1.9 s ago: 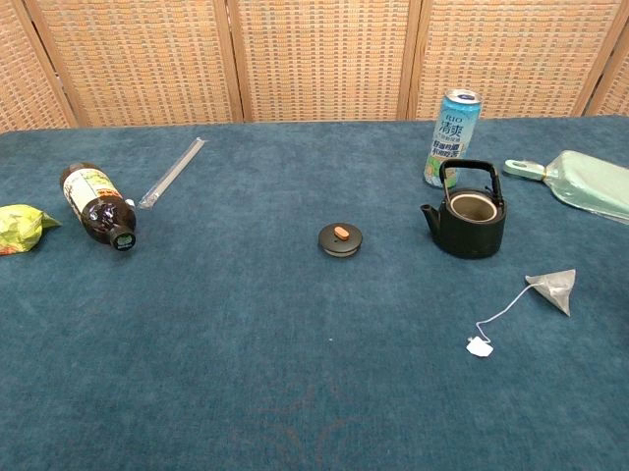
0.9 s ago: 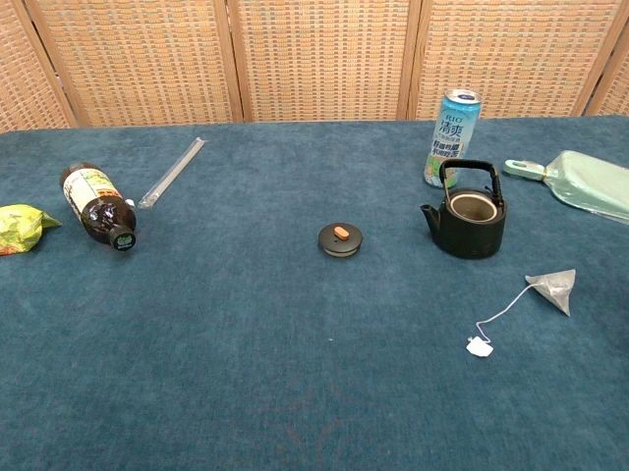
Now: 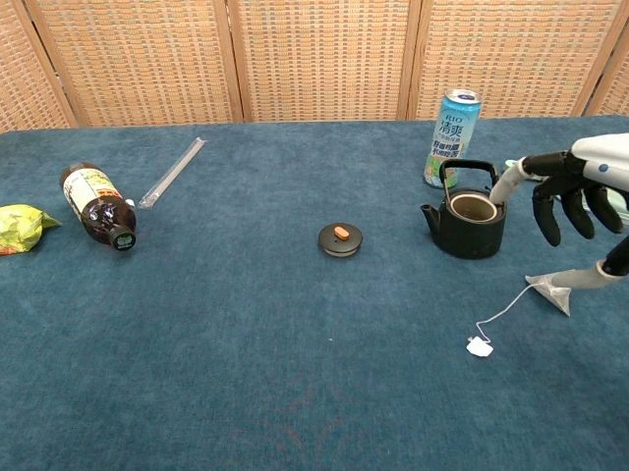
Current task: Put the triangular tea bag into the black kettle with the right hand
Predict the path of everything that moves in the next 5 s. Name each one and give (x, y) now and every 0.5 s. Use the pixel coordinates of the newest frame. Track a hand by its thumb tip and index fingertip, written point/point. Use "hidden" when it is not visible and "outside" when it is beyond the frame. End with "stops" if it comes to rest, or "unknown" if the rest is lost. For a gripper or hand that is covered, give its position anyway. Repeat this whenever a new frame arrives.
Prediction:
right robot hand: (553, 281)/(493, 200) (528, 308)/(488, 261) (508, 334)/(480, 300) (496, 350)/(475, 325) (496, 356)/(479, 333) (493, 361)/(477, 340) (489, 363)/(478, 345) (487, 361)/(481, 347) (483, 355)/(482, 347) (482, 348)/(483, 342) (479, 283)/(480, 276)

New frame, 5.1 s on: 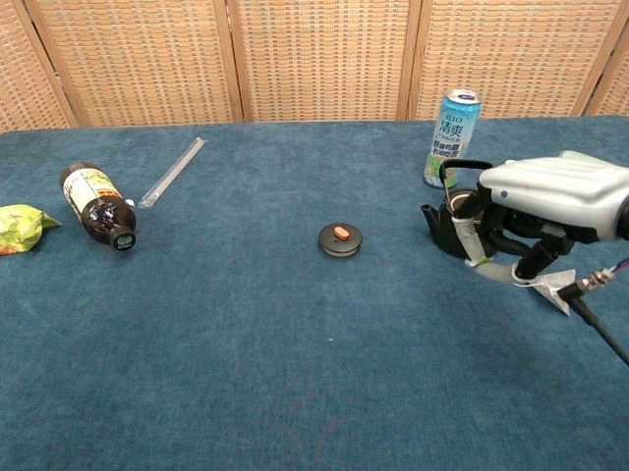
triangular tea bag: (554, 289) (489, 274) (435, 240) (485, 212) (480, 183) (475, 196) (473, 199) (473, 199) (472, 201) (473, 204) (475, 207)
right robot hand: (478, 267)/(480, 260) (483, 188)/(486, 180) (486, 127)/(489, 118) (489, 84)/(493, 74) (502, 64)/(506, 55) (504, 77)/(508, 67) (506, 102)/(509, 93) (503, 161)/(506, 153) (485, 234)/(485, 226) (472, 259)/(455, 250) (476, 252)/(431, 220)

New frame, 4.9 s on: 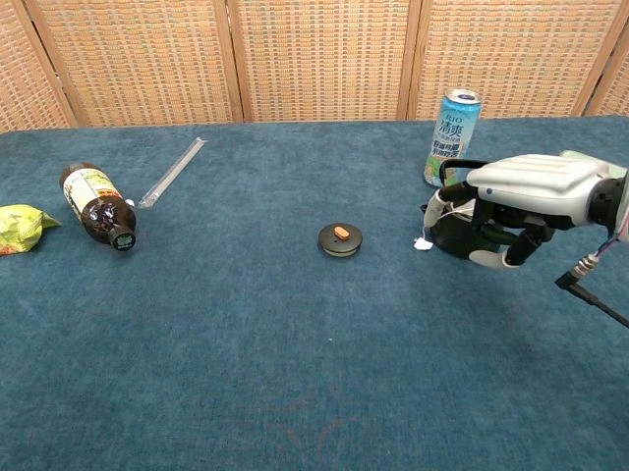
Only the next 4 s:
right robot hand: (471, 256)/(428, 224) (495, 236)/(444, 203) (510, 221)/(468, 199) (510, 223)/(472, 205) (503, 228)/(467, 213) (507, 232)/(472, 215) (510, 211)/(479, 197) (536, 156)/(503, 133) (590, 94)/(605, 51)

